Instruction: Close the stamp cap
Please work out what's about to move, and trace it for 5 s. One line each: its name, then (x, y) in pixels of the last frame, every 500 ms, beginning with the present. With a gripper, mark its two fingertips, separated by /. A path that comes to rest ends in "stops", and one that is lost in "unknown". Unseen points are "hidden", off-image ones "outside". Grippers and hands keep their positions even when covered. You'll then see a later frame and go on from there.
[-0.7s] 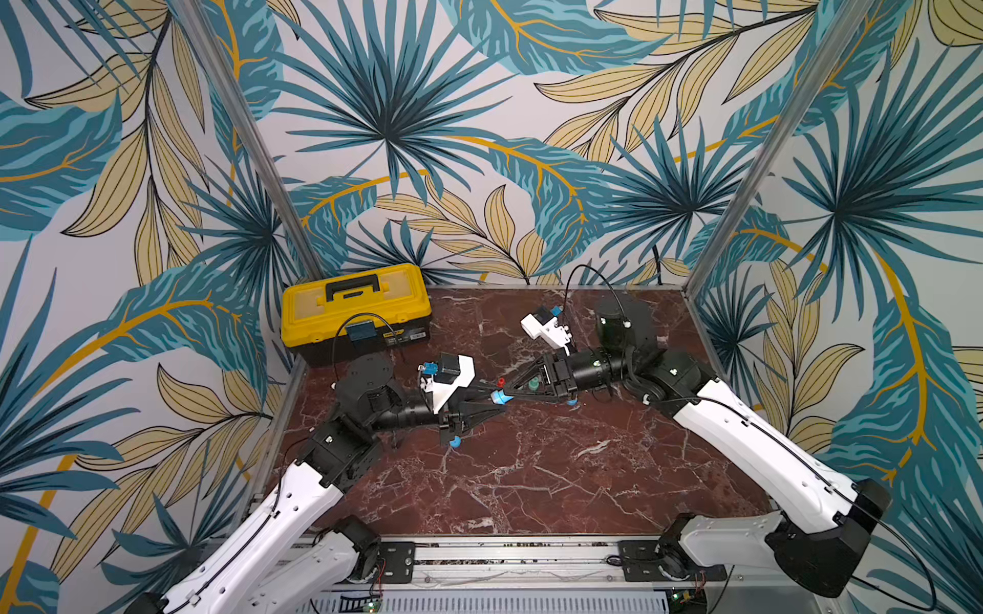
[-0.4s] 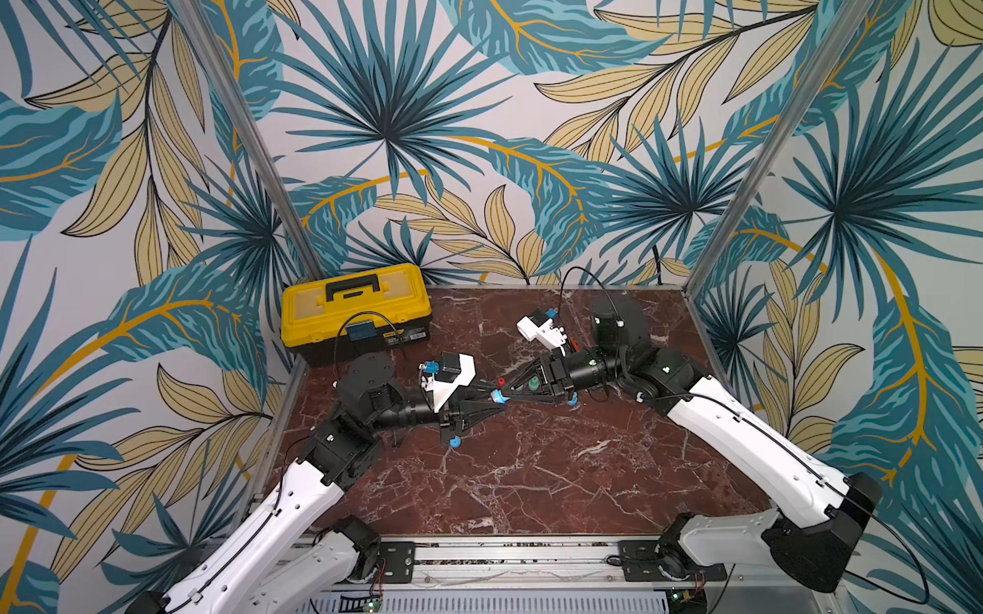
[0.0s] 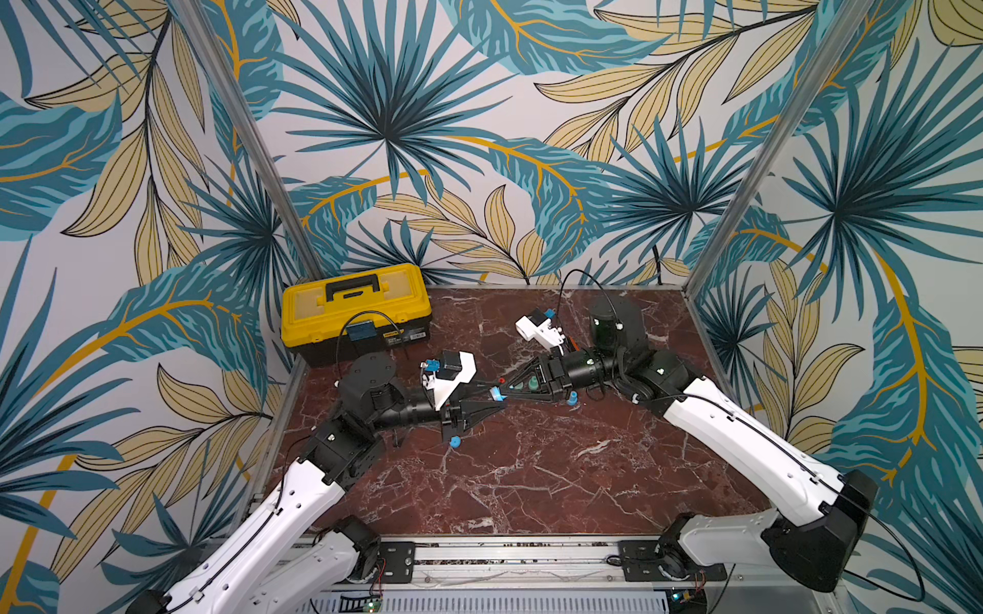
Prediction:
small blue stamp: (496, 394) (481, 403) (458, 425) (454, 436) (455, 439) hidden hidden (494, 437) hidden hidden hidden
round blue stamp cap: (455, 441) (455, 441) (455, 441) (455, 441) (455, 442) hidden hidden (494, 441) hidden hidden hidden
robot's left gripper: (501, 387)/(505, 404) (437, 341)/(456, 362) (384, 343)/(410, 349) (375, 341)/(404, 347) stops
robot's right gripper: (500, 397)/(502, 399) (494, 388)/(497, 389) (459, 427)/(464, 427) (456, 434)/(462, 433) (455, 439)/(461, 437) (470, 439)/(475, 436) (492, 437)/(497, 436) (494, 435)/(500, 434) stops

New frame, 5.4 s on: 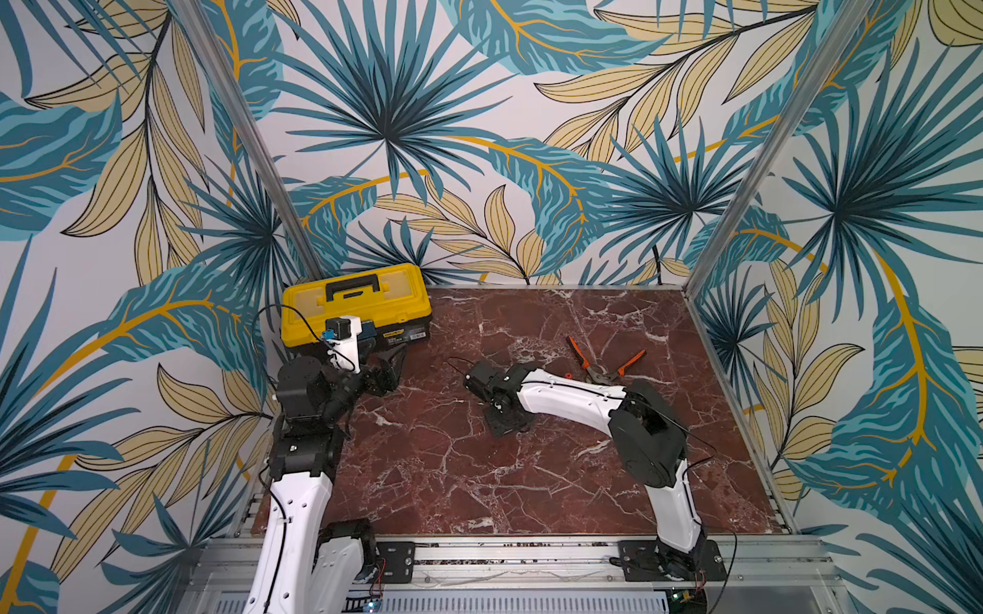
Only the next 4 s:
robot's left gripper: (376, 342)/(405, 347) (377, 342)/(405, 347) (377, 342)/(405, 347) (377, 343)/(408, 348) (387, 346)/(423, 349) (367, 370)/(405, 365) (361, 369)/(398, 364) (374, 366)/(410, 366) (372, 365)/(408, 365)
robot's right gripper: (509, 427)/(515, 425) (534, 406)/(540, 405) (537, 401)/(543, 399) (532, 398)/(544, 395) (541, 357)/(579, 351) (616, 368)/(655, 372) (622, 364)/(660, 369) stops

